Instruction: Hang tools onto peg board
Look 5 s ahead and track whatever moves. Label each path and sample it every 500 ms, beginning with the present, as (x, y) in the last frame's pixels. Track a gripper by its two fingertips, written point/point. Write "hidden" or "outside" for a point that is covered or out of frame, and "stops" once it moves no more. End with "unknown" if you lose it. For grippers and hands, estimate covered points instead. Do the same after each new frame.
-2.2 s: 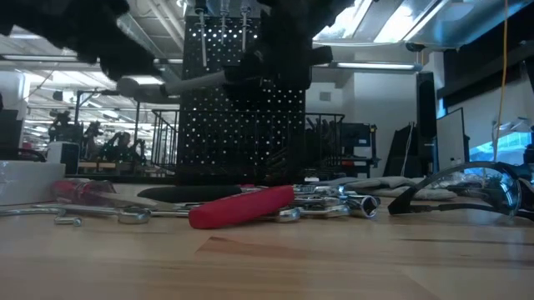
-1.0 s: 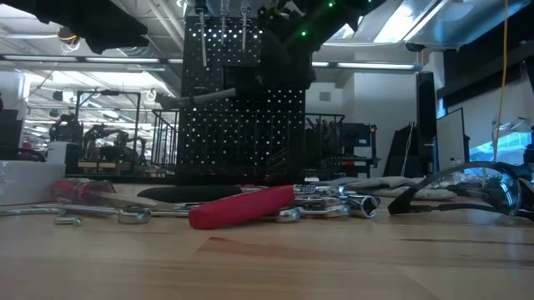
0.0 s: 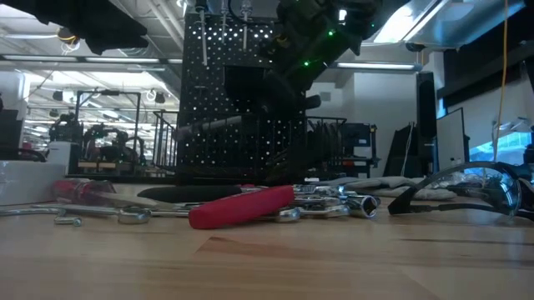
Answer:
ratchet wrench with black grip: (246, 119) (243, 140) (242, 142) (242, 142) (243, 144) (246, 149) (249, 154) stops
robot's left gripper: (148, 45)/(147, 35) (148, 45)/(147, 35) (148, 45)/(147, 35) (148, 46)/(147, 36) (148, 46)/(147, 36) (148, 46)/(147, 36) (148, 51)/(143, 40) (148, 87)/(138, 73) (148, 90)/(133, 68) (140, 126)/(122, 110) (132, 130)/(112, 113)
robot's right gripper: (254, 109)/(258, 107) (254, 109)/(259, 107) (255, 100)/(263, 97) (287, 89)/(292, 87) (302, 102)/(307, 98) (305, 105)/(309, 100) (300, 48)/(300, 53) (335, 68)/(331, 80) (434, 35)/(412, 58) (481, 90)/(454, 101) (472, 134)/(448, 143)

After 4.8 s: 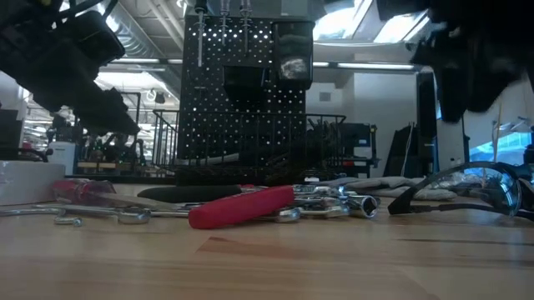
black-framed safety glasses: (469, 192) (469, 192) (466, 180) (455, 148) hidden hidden hidden (299, 17) (299, 31) (299, 43) hidden
robot's left gripper: (136, 131)/(117, 115) (131, 130)/(110, 113) (131, 130)/(110, 113) (131, 130)/(110, 113) (125, 130)/(104, 110) (131, 129)/(112, 111) (150, 131)/(139, 117) (154, 132)/(144, 120) stops
robot's right gripper: (479, 98)/(453, 110) (470, 172)/(450, 179) (454, 181)/(453, 182) (398, 100)/(397, 101) outside outside outside outside (282, 9)/(284, 12) (281, 1)/(287, 9) outside/(292, 4)

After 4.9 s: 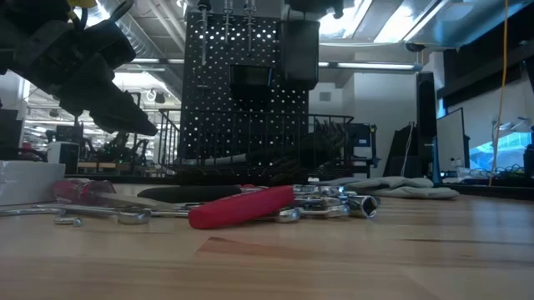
screwdriver with translucent red handle: (115, 197) (115, 197) (115, 197) (115, 197) (115, 197) (115, 197) (115, 197) (125, 188) (151, 165) (181, 134) (224, 83)
black-handled chrome tool: (229, 194) (229, 194) (229, 194) (229, 194) (229, 194) (229, 194) (229, 194) (233, 194) (241, 194) (247, 193) (247, 193)
robot's left gripper: (155, 132)/(146, 121) (155, 132)/(145, 120) (154, 132)/(145, 121) (154, 132)/(144, 121) (154, 132)/(145, 120) (148, 103)/(123, 92) (111, 167)/(71, 169) (96, 197)/(58, 205) (82, 198)/(65, 201) (109, 138)/(95, 138) (155, 104)/(146, 102)
robot's right gripper: outside (289, 12)/(296, 17) (303, 7)/(312, 14) outside outside/(313, 7) (307, 36)/(306, 51) (308, 40)/(308, 53) (308, 40)/(307, 53) (307, 58)/(307, 70) (291, 2)/(290, 28) (263, 3)/(262, 33)

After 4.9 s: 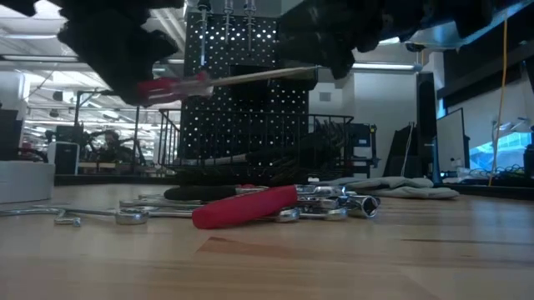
screwdriver with translucent red handle: (222, 82) (234, 88) (235, 88) hidden hidden hidden hidden hidden hidden hidden hidden
robot's left gripper: (150, 104)/(139, 103) (161, 106)/(153, 104) (164, 105)/(155, 103) (156, 91)/(146, 88) (166, 20)/(161, 12) outside outside outside outside outside outside
robot's right gripper: (273, 10)/(272, 38) (252, 68)/(257, 83) (261, 88)/(262, 89) (259, 84)/(260, 84) (264, 29)/(264, 29) outside outside outside outside outside outside

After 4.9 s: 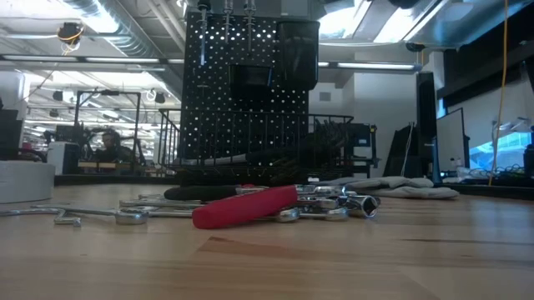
screwdriver with translucent red handle: hidden hidden (258, 8) (263, 7) (270, 3) hidden hidden (307, 7) (304, 30) (301, 44) (299, 50)
robot's left gripper: outside outside outside outside outside (165, 64)/(154, 51) stops
robot's right gripper: outside outside outside outside outside outside outside outside outside/(304, 1) (299, 7)/(307, 9) outside

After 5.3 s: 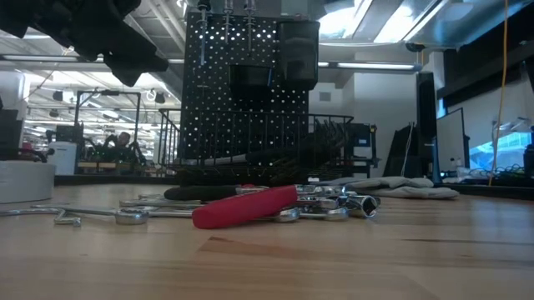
robot's left gripper: (165, 68)/(155, 54) (165, 68)/(155, 54) (165, 72)/(155, 59) (170, 90)/(161, 79) (175, 94)/(165, 83) stops
robot's right gripper: outside outside (307, 7)/(306, 21) outside/(289, 9) (250, 78)/(254, 91) (219, 127)/(234, 135) (228, 166)/(244, 170) (236, 174)/(250, 178) (238, 186)/(253, 189) (247, 197)/(250, 197) (245, 183)/(248, 184)

